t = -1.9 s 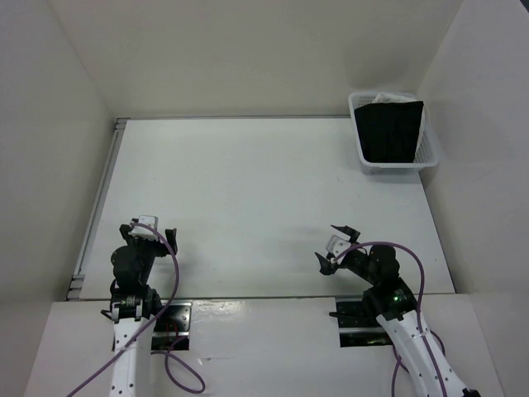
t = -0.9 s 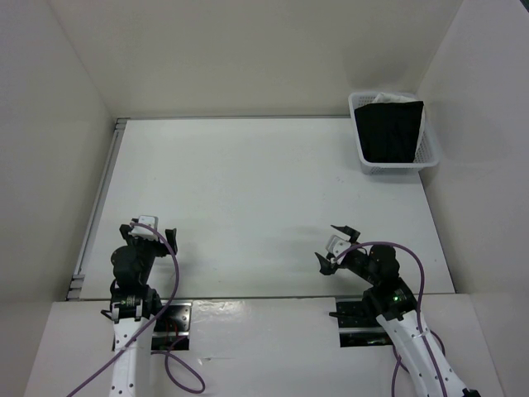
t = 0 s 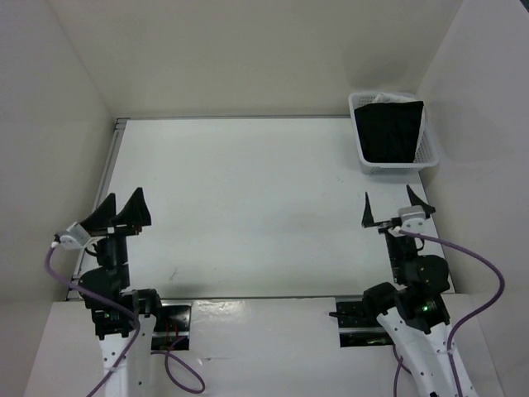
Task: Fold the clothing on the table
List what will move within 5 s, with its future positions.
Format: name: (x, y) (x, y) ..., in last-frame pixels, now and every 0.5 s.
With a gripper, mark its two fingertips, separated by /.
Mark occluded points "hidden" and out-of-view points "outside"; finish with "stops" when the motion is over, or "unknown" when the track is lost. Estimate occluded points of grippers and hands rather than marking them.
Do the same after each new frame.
robot's left gripper: (113, 192)/(138, 186) (91, 135)/(117, 129) (182, 146)/(204, 137) (212, 156)/(227, 148) (179, 157)/(196, 147) (189, 172)/(216, 167) (214, 189)/(242, 185) (196, 171)/(224, 166) (169, 168)/(192, 158) (176, 176)/(198, 166) (175, 175)/(197, 165)
robot's right gripper: (367, 190)/(405, 183) (396, 138)/(440, 139) (390, 127)/(425, 133) (371, 140)/(402, 142) (369, 145)/(401, 146) (366, 146)/(397, 146) (364, 145)/(395, 145) (369, 145)/(397, 146) (377, 140)/(401, 141) (380, 144)/(388, 144) (375, 146)/(375, 146)

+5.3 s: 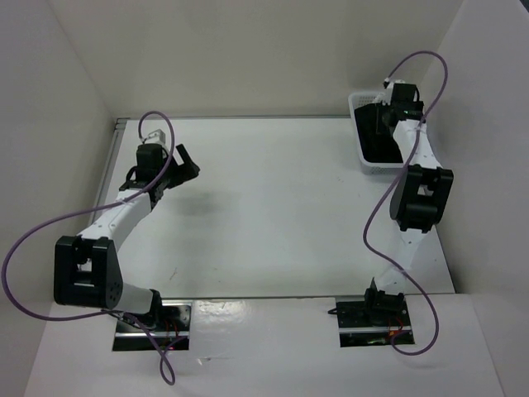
black skirt: (388, 131) (335, 155) (282, 179) (234, 202) (226, 204) stops
robot's left gripper: (175, 177)/(197, 168) (175, 176)/(197, 167) (176, 173)/(199, 164) (189, 183)/(212, 176) (164, 203)/(184, 186) (188, 216)/(206, 198) (170, 221)/(185, 199) (168, 236)/(184, 214) (168, 240)/(184, 218) (161, 251)/(172, 228) (154, 252)/(164, 232)
robot's right gripper: (382, 129)/(382, 129) (395, 94)/(395, 94) (305, 67)/(315, 60) (333, 143)/(356, 135) (324, 152)/(346, 142) (285, 166)/(305, 147) (273, 170)/(289, 154) (268, 156)/(283, 140) (269, 164)/(283, 150) (275, 162)/(288, 149) (282, 174)/(295, 160)

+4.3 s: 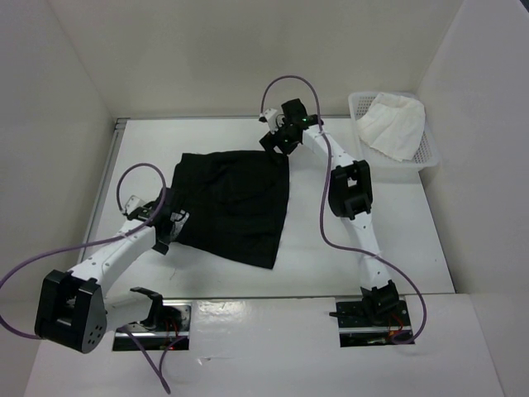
black skirt: (230, 204) (230, 204) (230, 204) (230, 204) (230, 204) (230, 204) (231, 204) (234, 206) (241, 210) (247, 214) (260, 208)
robot's left gripper: (166, 244)/(179, 221) (158, 254)/(168, 233) (156, 246)/(165, 227) (160, 243)/(168, 225) (161, 241)/(169, 225) (163, 240)/(169, 228) (165, 237)/(167, 233) (165, 219)/(166, 218) (171, 213)/(171, 212) (178, 198)/(180, 197) (195, 173)/(196, 172)
robot's right gripper: (271, 162)/(285, 148) (279, 170)/(292, 157) (284, 173)/(296, 159) (278, 153)/(291, 138) (270, 154)/(282, 141) (277, 165)/(286, 156) (283, 162)/(283, 162) (298, 163)/(298, 163) (313, 174)/(313, 174) (316, 203)/(316, 203) (339, 204)/(339, 204)

